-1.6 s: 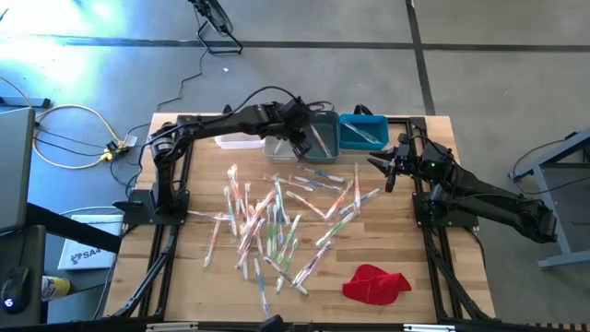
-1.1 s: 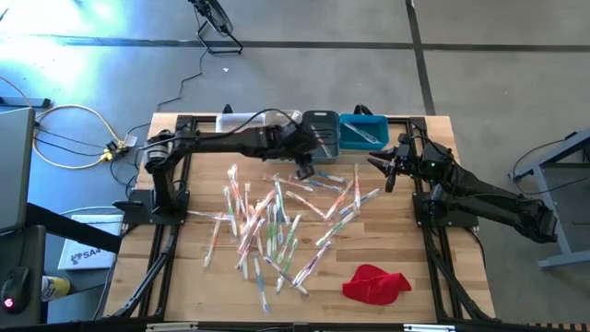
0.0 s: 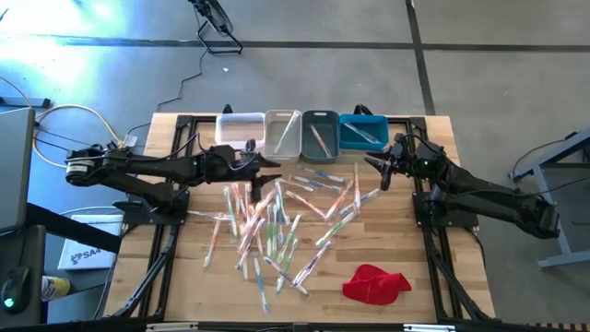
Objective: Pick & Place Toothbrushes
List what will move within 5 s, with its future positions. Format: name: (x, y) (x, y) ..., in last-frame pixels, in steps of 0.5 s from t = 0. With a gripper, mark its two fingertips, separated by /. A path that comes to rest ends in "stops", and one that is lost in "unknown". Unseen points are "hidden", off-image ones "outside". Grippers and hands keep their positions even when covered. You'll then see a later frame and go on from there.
robot's left gripper: (281, 165)/(282, 174) (279, 168)/(281, 177) (280, 168)/(281, 177) (279, 169)/(281, 177) (278, 172)/(281, 179) (276, 191)/(278, 196) (265, 237)/(267, 242) (254, 240)/(258, 248) (246, 246)/(253, 253) (235, 255)/(242, 260) (234, 258)/(241, 263)
robot's right gripper: (365, 158)/(366, 154) (364, 158)/(366, 153) (364, 158)/(366, 153) (364, 156)/(366, 152) (361, 164)/(361, 160) (363, 204)/(360, 198) (359, 202)/(356, 196) (356, 198)/(354, 192) stops

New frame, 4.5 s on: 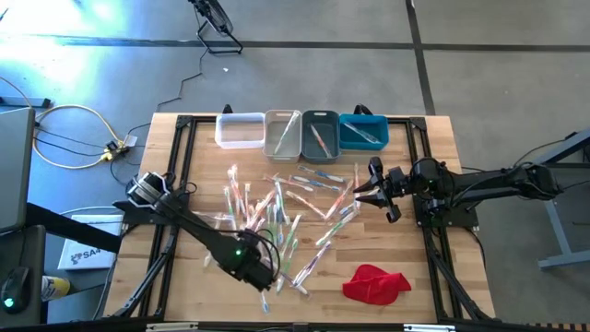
robot's left gripper: (235, 255)/(242, 260) (234, 258)/(241, 263) (240, 258)/(247, 264) (238, 257)/(245, 263) (239, 257)/(246, 262) (241, 257)/(248, 263) (239, 261)/(245, 266) (242, 262)/(245, 264) stops

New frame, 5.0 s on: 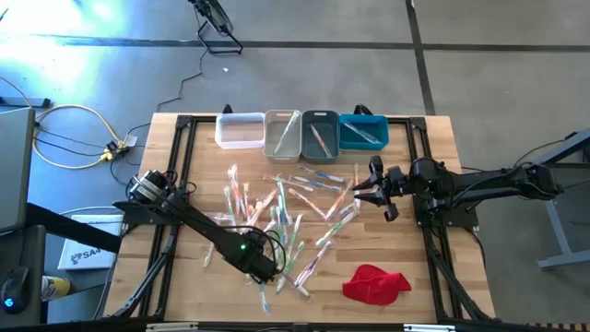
wrapped purple toothbrush: (256, 243) (257, 241) (257, 241) (257, 241) (258, 241) (260, 240) (260, 240) (261, 238) (263, 236) (266, 233) (268, 229)
robot's left gripper: (245, 258)/(247, 260) (252, 260)/(253, 260) (252, 257)/(255, 260) (251, 256)/(255, 259) (253, 254)/(256, 258) (253, 256)/(256, 259) (253, 255)/(258, 261) (255, 250)/(261, 256) (257, 249)/(262, 253) stops

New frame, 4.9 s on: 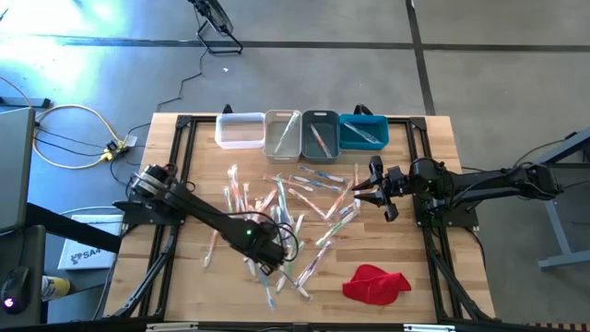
wrapped purple toothbrush: (267, 231) (270, 221) (273, 205) (272, 167) (259, 132) (245, 110) (233, 95) (242, 102) (243, 113) (240, 122) (239, 125)
robot's left gripper: (259, 249)/(260, 251) (258, 243)/(259, 244) (264, 212)/(265, 213) (263, 174)/(264, 175) (252, 136)/(253, 138) (236, 116)/(238, 117) (227, 101)/(228, 103) (236, 108)/(237, 109) (233, 123)/(234, 124) (232, 127)/(233, 128) (231, 132)/(232, 133)
robot's right gripper: (354, 195)/(353, 190) (354, 196)/(353, 190) (354, 196)/(353, 190) (354, 196)/(353, 190) (354, 195)/(353, 190) (357, 190)/(356, 183) (356, 160)/(358, 155) stops

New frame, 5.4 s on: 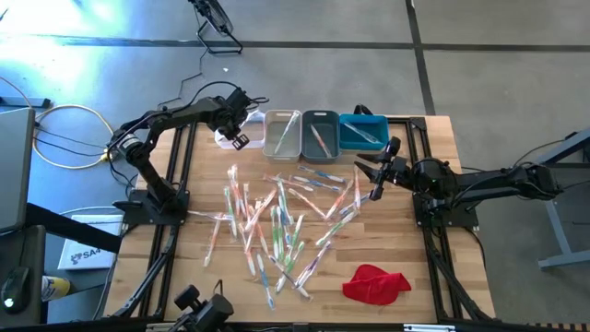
robot's left gripper: (231, 131)/(232, 133) (229, 130)/(233, 134) (232, 124)/(235, 128) (243, 122)/(243, 123) (259, 120)/(259, 120) (262, 122)/(262, 122) (270, 136)/(270, 137) (276, 152)/(276, 152) (269, 156)/(269, 156) (248, 163)/(248, 163) (244, 171)/(244, 171)

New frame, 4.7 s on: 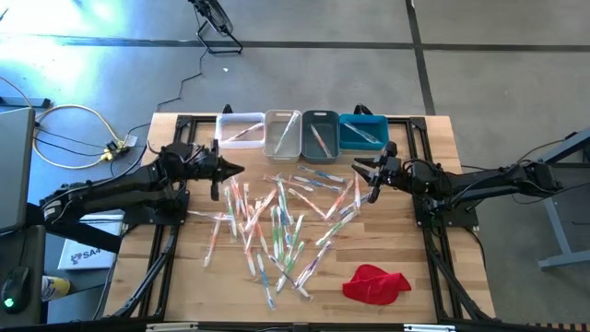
robot's right gripper: (352, 165)/(354, 160) (352, 166)/(354, 161) (348, 163)/(350, 158) (346, 164)/(350, 160) (362, 175)/(366, 174) (360, 183)/(368, 180) (359, 188)/(366, 185) (354, 188)/(361, 186) stops

